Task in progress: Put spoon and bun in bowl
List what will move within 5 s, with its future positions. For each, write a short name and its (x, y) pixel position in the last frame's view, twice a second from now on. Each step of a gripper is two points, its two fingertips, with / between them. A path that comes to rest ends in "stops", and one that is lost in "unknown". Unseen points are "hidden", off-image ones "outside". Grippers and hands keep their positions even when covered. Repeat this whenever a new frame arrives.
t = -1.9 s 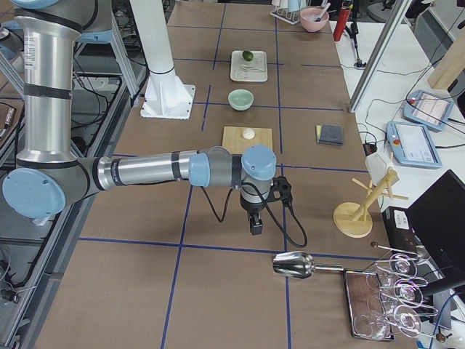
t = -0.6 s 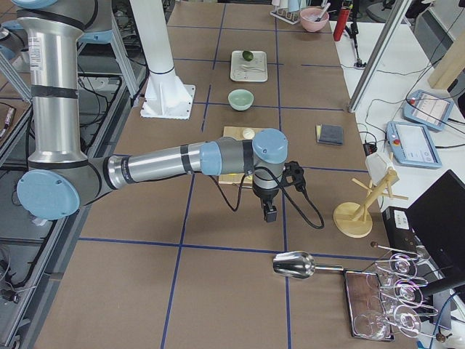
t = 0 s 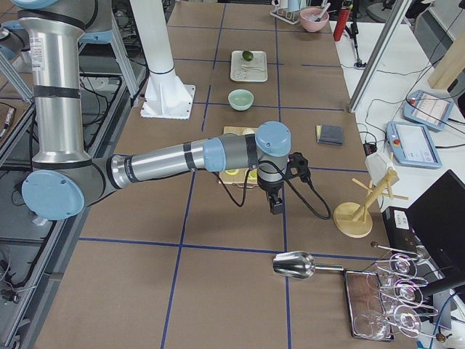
white spoon: (251, 68) (251, 68) (251, 68) (251, 68) (251, 68) (251, 68) (251, 68) (251, 70) (251, 78) (250, 84) (249, 90)
robot's left gripper: (284, 1)/(276, 6) (273, 30)/(267, 36) (264, 52)/(263, 57) (260, 63)/(259, 69) (257, 66)/(256, 72) (257, 69)/(256, 72) (257, 70)/(257, 71) (259, 70)/(259, 72) (256, 80)/(257, 82) (250, 93)/(252, 95) (249, 86)/(251, 93)

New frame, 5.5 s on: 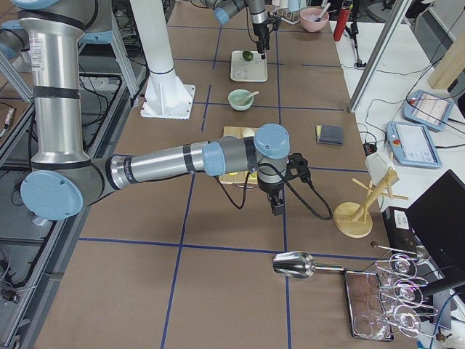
white round bun: (248, 133) (248, 133) (248, 133) (248, 133) (248, 133) (248, 133) (248, 133) (248, 133) (248, 128) (246, 118) (243, 111)
robot's left gripper: (267, 52)/(263, 60) (286, 12)/(279, 20) outside/(270, 6) outside/(258, 0) outside stops
robot's right gripper: (266, 188)/(275, 211) (266, 185)/(275, 208) (268, 177)/(277, 200) (268, 156)/(279, 176) (264, 126)/(272, 144) (258, 116)/(264, 129) (253, 122)/(258, 133) (248, 127)/(252, 137) (248, 133)/(249, 136) (245, 112)/(246, 114) (238, 94)/(239, 96)

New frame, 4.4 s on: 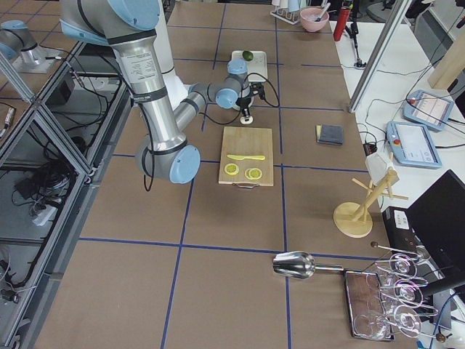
white round bun: (246, 119) (243, 112) (241, 104) (238, 99) stops
robot's right gripper: (246, 118)/(247, 120) (239, 96)/(239, 97) (238, 90)/(239, 97) (242, 86)/(245, 97) (264, 96)/(270, 108) (284, 138)/(295, 153) (261, 197)/(267, 219) (247, 215)/(249, 240) (246, 216)/(248, 240) (245, 216)/(247, 241) (242, 217)/(244, 242)

